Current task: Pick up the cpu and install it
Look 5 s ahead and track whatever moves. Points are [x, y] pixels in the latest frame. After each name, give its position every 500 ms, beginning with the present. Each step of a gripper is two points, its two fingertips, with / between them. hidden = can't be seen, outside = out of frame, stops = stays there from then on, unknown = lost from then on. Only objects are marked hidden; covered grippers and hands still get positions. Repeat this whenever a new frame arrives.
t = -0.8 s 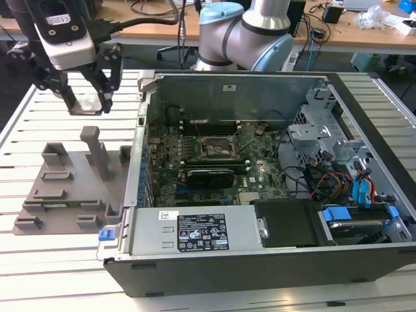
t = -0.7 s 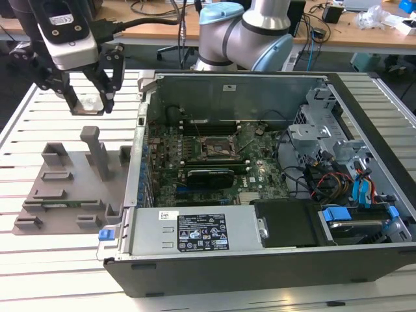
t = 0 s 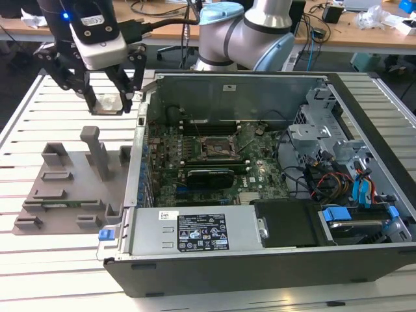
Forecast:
square silver CPU: [109, 105] [120, 105] [131, 105] [141, 105] [151, 105] [160, 105] [168, 105] [177, 105] [186, 105] [195, 105] [203, 105]
gripper: [125, 111]/[96, 111] [135, 111]/[107, 111] [148, 111]/[119, 111] [156, 111]/[128, 111] [166, 111]/[138, 111] [177, 111]/[149, 111] [186, 111]/[158, 110] [194, 111]/[166, 110] [201, 111]/[173, 110] [208, 111]/[180, 110] [217, 111]/[189, 110]

